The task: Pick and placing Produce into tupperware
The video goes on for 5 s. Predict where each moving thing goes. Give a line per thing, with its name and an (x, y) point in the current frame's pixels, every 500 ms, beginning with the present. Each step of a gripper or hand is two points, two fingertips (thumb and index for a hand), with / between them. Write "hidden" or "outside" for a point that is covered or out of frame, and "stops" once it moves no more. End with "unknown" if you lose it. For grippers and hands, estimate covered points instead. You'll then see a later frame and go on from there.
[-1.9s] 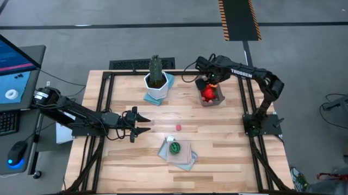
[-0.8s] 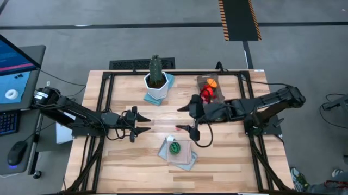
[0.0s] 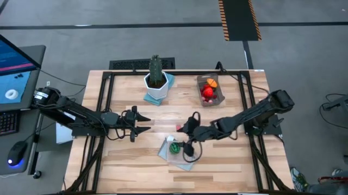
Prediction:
robot's right gripper: (175, 143)/(178, 130) (172, 146)/(175, 135) (172, 147)/(177, 136) (170, 151)/(173, 139) (172, 159)/(173, 145) (170, 160)/(171, 145) (169, 156)/(171, 142) (169, 159)/(169, 144) (168, 159)/(169, 144) (168, 161)/(168, 146) (164, 150)/(168, 138)

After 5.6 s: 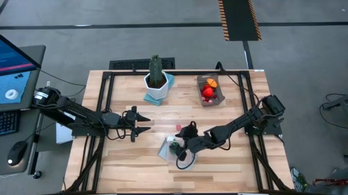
green toy watermelon: (175, 148) (175, 148) (174, 148) (174, 148) (174, 148) (173, 146) (172, 136) (181, 117) hidden (208, 85) (209, 86)
robot's right gripper: (170, 146)/(175, 136) (173, 149)/(178, 137) (169, 153)/(175, 140) (168, 154)/(174, 142) (169, 152)/(173, 144) (166, 153)/(170, 144) (165, 143)/(169, 133) (174, 122)/(179, 112) (190, 94)/(197, 87) (202, 83)/(211, 79) (206, 82)/(216, 79)

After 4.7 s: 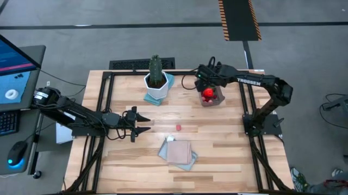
small pink toy fruit: (178, 127) (178, 127) (178, 127) (178, 127) hidden hidden hidden hidden hidden hidden (172, 97)
robot's right gripper: (205, 83)/(213, 80) (203, 82)/(215, 78) (186, 98)/(194, 90) (180, 116)/(186, 108) (176, 131)/(181, 123) (176, 132)/(181, 123) (177, 131)/(181, 125) (173, 129)/(175, 125) (171, 118)/(173, 115) (162, 115)/(164, 112) (170, 102)/(171, 98)

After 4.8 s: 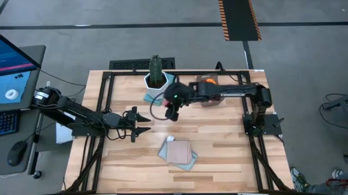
small pink toy fruit: (165, 102) (178, 92) hidden hidden (211, 94) hidden (208, 96) stops
robot's left gripper: (151, 121)/(151, 128) (151, 121)/(151, 128) (151, 121)/(151, 128) (151, 121)/(151, 128) (151, 121)/(151, 128) (151, 121)/(151, 128) (151, 121)/(151, 129) (151, 122)/(150, 130) (149, 113)/(148, 121) (139, 107)/(140, 114) (133, 103)/(133, 111)
robot's right gripper: (165, 107)/(166, 103) (181, 93)/(183, 89) (206, 84)/(209, 81) (211, 89)/(215, 87) (204, 91)/(212, 84) (166, 112)/(165, 101) (181, 130)/(176, 118) (209, 131)/(203, 118) (217, 134)/(211, 121) (220, 132)/(214, 119) (220, 131)/(216, 118)

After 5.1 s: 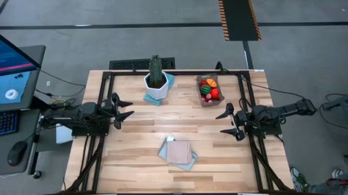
human hand: outside outside outside outside outside outside outside outside (17, 166)/(2, 156) (19, 164)/(5, 153) (21, 162)/(9, 149)
robot's right gripper: (220, 131)/(216, 118) (219, 125)/(217, 112) (216, 119)/(216, 107) stops

